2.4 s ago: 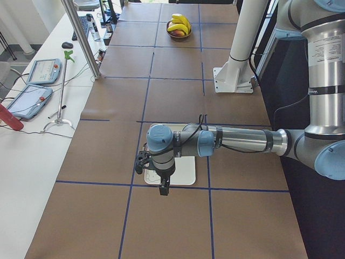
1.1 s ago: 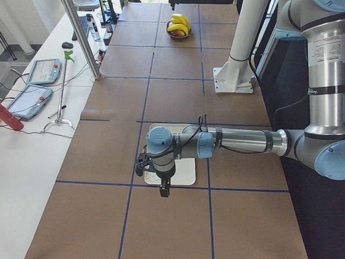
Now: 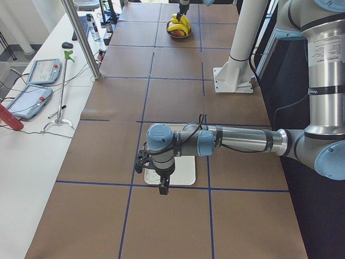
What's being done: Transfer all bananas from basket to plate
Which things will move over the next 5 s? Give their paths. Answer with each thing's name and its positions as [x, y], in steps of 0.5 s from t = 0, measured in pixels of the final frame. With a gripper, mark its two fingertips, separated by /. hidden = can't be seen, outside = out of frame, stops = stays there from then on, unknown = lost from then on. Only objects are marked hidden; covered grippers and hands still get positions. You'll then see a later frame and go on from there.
long yellow banana: [181, 19] [180, 19] [176, 19] [172, 18] [168, 21] [167, 30] [168, 38] [172, 44] [176, 50] [180, 54] hidden
robot's left gripper: [166, 191]/[169, 172] [166, 191]/[169, 172] [166, 191]/[170, 172] [164, 188]/[168, 169] [145, 171]/[152, 153] [142, 142]/[147, 125] [143, 116]/[149, 100] [148, 90]/[150, 75] [148, 77]/[148, 62] [156, 70]/[153, 56] [162, 64]/[158, 50]
robot's right gripper: [179, 22]/[185, 15] [181, 21]/[184, 18] [181, 15]/[183, 12] [177, 16]/[178, 13] [170, 24]/[171, 21] [169, 32]/[169, 31] [171, 43]/[170, 42] [176, 50]/[175, 50] [182, 54]/[180, 55] [182, 57]/[181, 58] [181, 60]/[180, 60]

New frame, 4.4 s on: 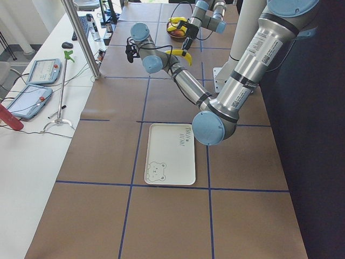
long yellow banana: [180, 54] hidden hidden hidden hidden hidden hidden hidden [165, 126] [169, 154] [168, 164]
robot's left gripper: [153, 71]/[151, 57] [161, 65]/[157, 52] [165, 63]/[161, 50] [169, 64]/[164, 51] [169, 61]/[166, 54] [169, 59]/[168, 54] [166, 64]/[164, 60] [154, 91]/[152, 86] [160, 133]/[157, 128] [162, 160]/[161, 154] [159, 172]/[157, 166]
robot's right gripper: [183, 56]/[181, 57] [181, 59]/[180, 60] [181, 60]/[179, 60] [180, 59]/[179, 60] [179, 59]/[178, 60] [178, 57]/[176, 58] [178, 54]/[175, 55] [169, 51]/[169, 49] [162, 40]/[162, 35] [159, 32]/[158, 26] [159, 31]/[158, 26]

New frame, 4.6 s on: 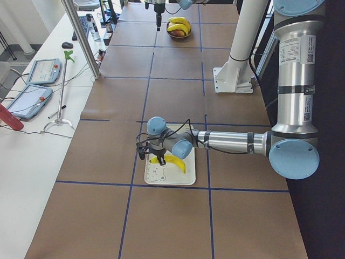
long yellow banana: [170, 162] [168, 165] [166, 167] stops
curved yellow banana: [178, 28] [178, 28] [178, 28] [178, 28] [178, 28] [178, 28] [178, 28] [177, 26] [176, 24] [172, 27] [165, 34]
robot's left gripper: [161, 165]/[160, 159] [158, 173]/[156, 165] [153, 172]/[149, 155] [148, 156]/[146, 140] [146, 152]/[145, 135] [146, 151]/[145, 134] [146, 150]/[145, 134] [146, 150]/[145, 134] [146, 150]/[145, 134] [145, 146]/[145, 129] [145, 123]/[144, 108]
robot's right gripper: [159, 31]/[158, 26] [159, 31]/[158, 26] [161, 30]/[160, 25] [173, 25]/[172, 19] [179, 24]/[179, 18] [180, 29]/[180, 23] [181, 31]/[181, 25] [182, 32]/[182, 27] [182, 29]/[182, 26] [176, 27]/[176, 25] [168, 35]/[169, 34]

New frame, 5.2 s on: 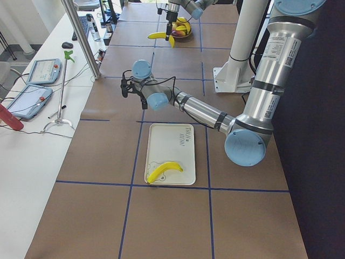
curved yellow banana: [163, 37] [164, 42] [166, 47] [167, 53] [168, 54] [168, 54] [165, 58] [160, 65] [156, 72] [158, 101] [159, 122]
robot's left gripper: [145, 108]/[144, 93] [155, 76]/[151, 63] [160, 62]/[156, 49] [162, 58]/[158, 45] [163, 60]/[158, 48] [162, 58]/[159, 49] [161, 57]/[159, 51] [160, 58]/[158, 53] [150, 74]/[148, 69] [148, 104]/[145, 100] [153, 139]/[150, 134]
robot's right gripper: [167, 41]/[167, 40] [167, 52]/[167, 53] [169, 55]/[169, 56] [171, 57]/[171, 58] [172, 58]/[172, 59] [172, 58]/[172, 59] [172, 57]/[171, 58] [170, 53]/[170, 55] [165, 50]/[166, 51] [157, 45]/[158, 42] [153, 32]/[154, 28]

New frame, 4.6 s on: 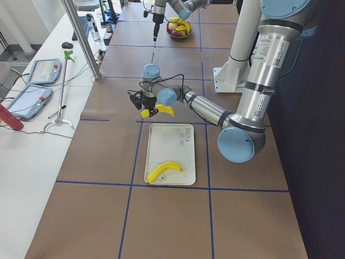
curved yellow banana: [158, 111] [159, 126] [159, 142] [160, 157] [160, 162] stops
robot's left gripper: [151, 115]/[147, 111] [153, 145]/[150, 140] [152, 157]/[149, 152] [152, 164]/[149, 159] [146, 171]/[142, 158] [146, 156]/[142, 141] [147, 139]/[145, 124] [146, 136]/[145, 121] stops
robot's right gripper: [155, 42]/[157, 38] [153, 31]/[154, 27] [153, 30]/[154, 26] [153, 29]/[154, 25] [153, 28]/[153, 24] [155, 25]/[156, 21] [167, 21]/[167, 16] [176, 18]/[178, 13] [180, 24]/[183, 18] [183, 27]/[186, 20] [185, 27]/[187, 20]

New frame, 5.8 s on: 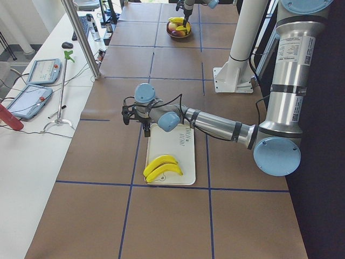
darker yellow banana: [183, 22] [184, 21] [184, 21] [183, 19] [180, 21] [172, 31] [171, 38] [170, 46] hidden hidden hidden
robot's left gripper: [147, 135]/[145, 120] [147, 135]/[146, 120] [147, 135]/[146, 120] [147, 135]/[146, 120] [146, 131]/[145, 116] [145, 116]/[144, 101] [149, 89]/[147, 76] [154, 71]/[148, 59] [160, 57]/[150, 47] [165, 53]/[155, 43] [168, 53]/[159, 43]
robot's right gripper: [185, 27]/[187, 21] [186, 27]/[187, 21] [186, 26]/[187, 23] [186, 23]/[187, 20] [183, 24]/[183, 21] [174, 35]/[174, 32] [172, 43]/[172, 41] [172, 52]/[172, 50] [172, 58]/[172, 55] stops

